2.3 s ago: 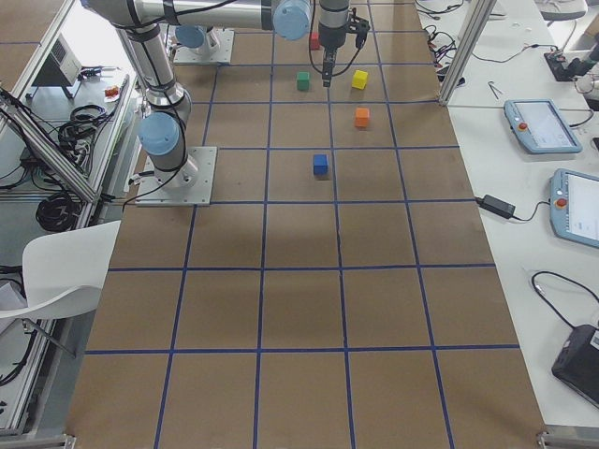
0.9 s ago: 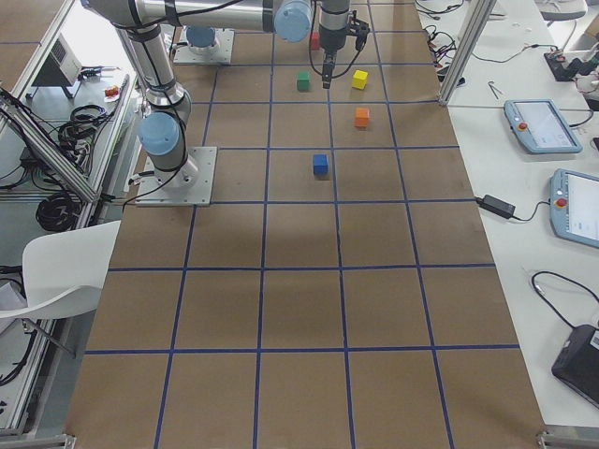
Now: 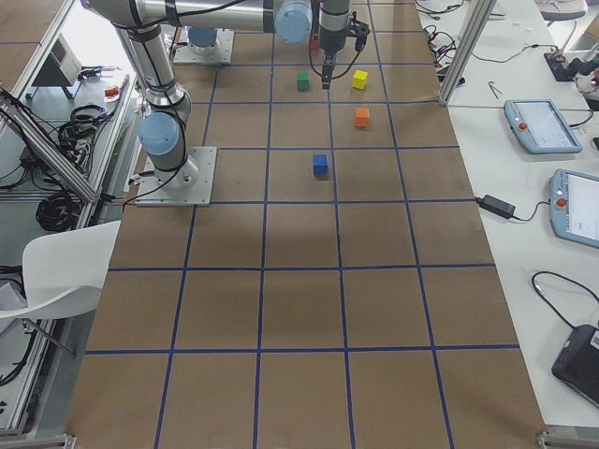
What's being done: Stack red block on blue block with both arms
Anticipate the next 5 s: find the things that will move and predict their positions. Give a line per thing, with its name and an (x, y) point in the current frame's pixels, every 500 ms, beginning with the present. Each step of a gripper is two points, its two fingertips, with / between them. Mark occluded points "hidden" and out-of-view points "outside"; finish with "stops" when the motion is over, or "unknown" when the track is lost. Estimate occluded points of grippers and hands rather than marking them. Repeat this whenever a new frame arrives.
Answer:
red block: (316, 40) hidden hidden hidden hidden (325, 85) (325, 93) (325, 100) stops
robot's left gripper: (316, 26)/(317, 37) (313, 33)/(314, 41) (321, 29)/(321, 37) (328, 43)/(328, 50) (325, 66)/(325, 73) (325, 81)/(324, 88) (327, 92)/(327, 100) (324, 95)/(323, 106) (329, 70)/(328, 85) (340, 7)/(342, 21) outside
robot's right gripper: (330, 69)/(326, 88) (330, 69)/(326, 88) (330, 70)/(326, 89) (330, 70)/(327, 89) (330, 71)/(326, 89) (329, 71)/(326, 90) (330, 71)/(326, 90) (330, 71)/(326, 89) (330, 71)/(326, 89) (323, 75)/(318, 92) (324, 80)/(319, 96)

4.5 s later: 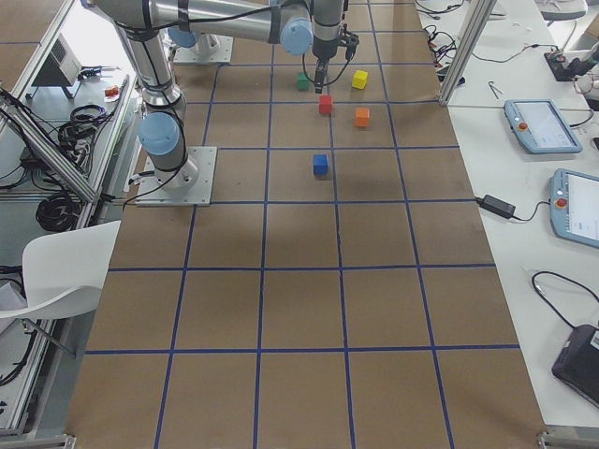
red block: (325, 105) (325, 105) (325, 105) (325, 105) (325, 105) (325, 105) (325, 105) (326, 104) (327, 102) (329, 116) (329, 128)
robot's left gripper: (340, 10)/(342, 24) outside outside outside outside outside/(331, 2) stops
robot's right gripper: (323, 74)/(318, 92) (324, 80)/(319, 96) (324, 85)/(319, 100) (323, 87)/(318, 102) (321, 90)/(315, 104) (324, 92)/(319, 107) (324, 94)/(321, 109) (324, 99)/(322, 108) (326, 98)/(324, 107) (326, 109)/(325, 118) (328, 124)/(327, 134)

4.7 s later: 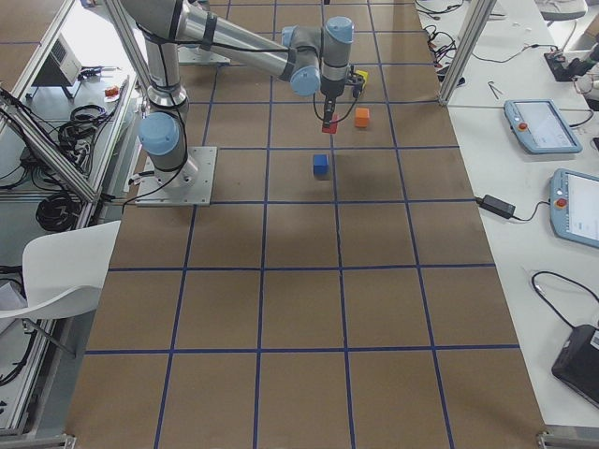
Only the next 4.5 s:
red block: (329, 123) (328, 133) (327, 143) (326, 152) stops
robot's right gripper: (328, 116)/(326, 126) (327, 131)/(327, 141) (323, 143)/(323, 153) (323, 147)/(322, 157) (320, 148)/(319, 159) (319, 143)/(319, 160) (326, 132)/(326, 149) (331, 89)/(331, 107) (326, 68)/(325, 85) (334, 67)/(332, 85)

